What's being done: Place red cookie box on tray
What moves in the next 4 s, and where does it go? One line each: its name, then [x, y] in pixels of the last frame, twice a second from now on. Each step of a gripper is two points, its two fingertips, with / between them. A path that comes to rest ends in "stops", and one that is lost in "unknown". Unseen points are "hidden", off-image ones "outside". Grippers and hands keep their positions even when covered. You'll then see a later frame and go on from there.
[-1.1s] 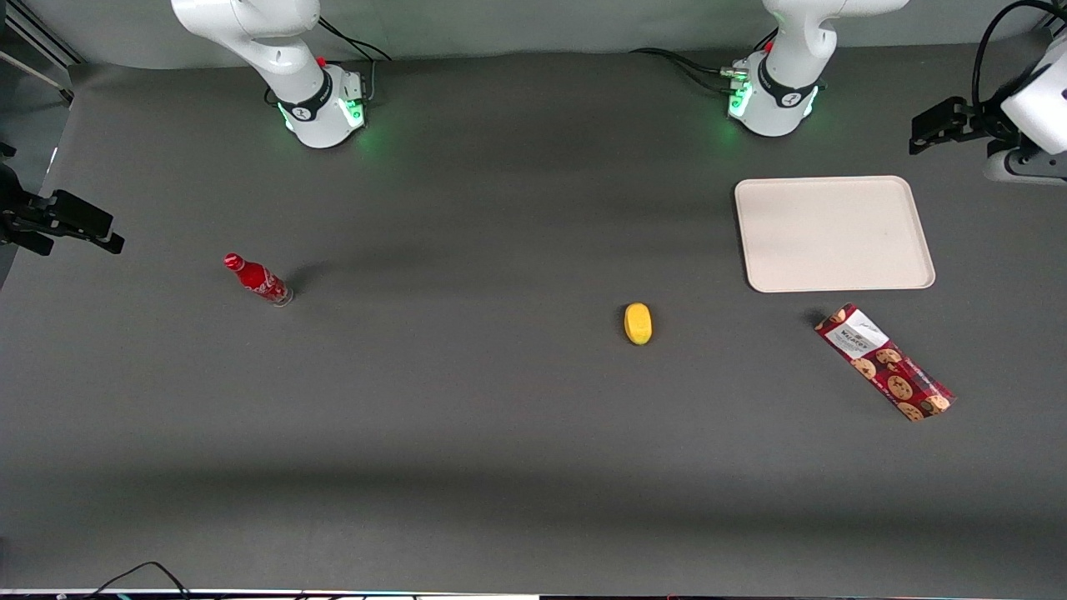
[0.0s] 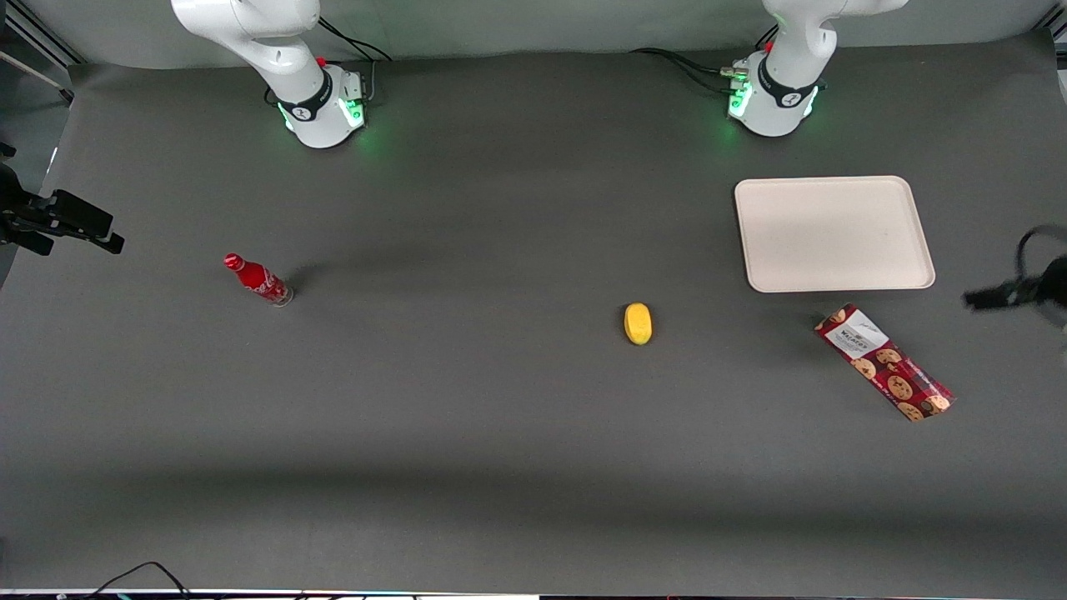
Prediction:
red cookie box: [884, 363] [882, 364] [885, 362] [914, 341] [992, 264] [972, 214] [944, 192] [914, 207] [914, 207]
right gripper: [965, 298]/[969, 305] [930, 357]/[929, 357] [907, 401]/[904, 397] [942, 386]/[937, 382] [1024, 323]/[1019, 320] [987, 260]/[983, 260] [946, 225]/[942, 226] [921, 230]/[917, 233] [942, 232]/[937, 237]

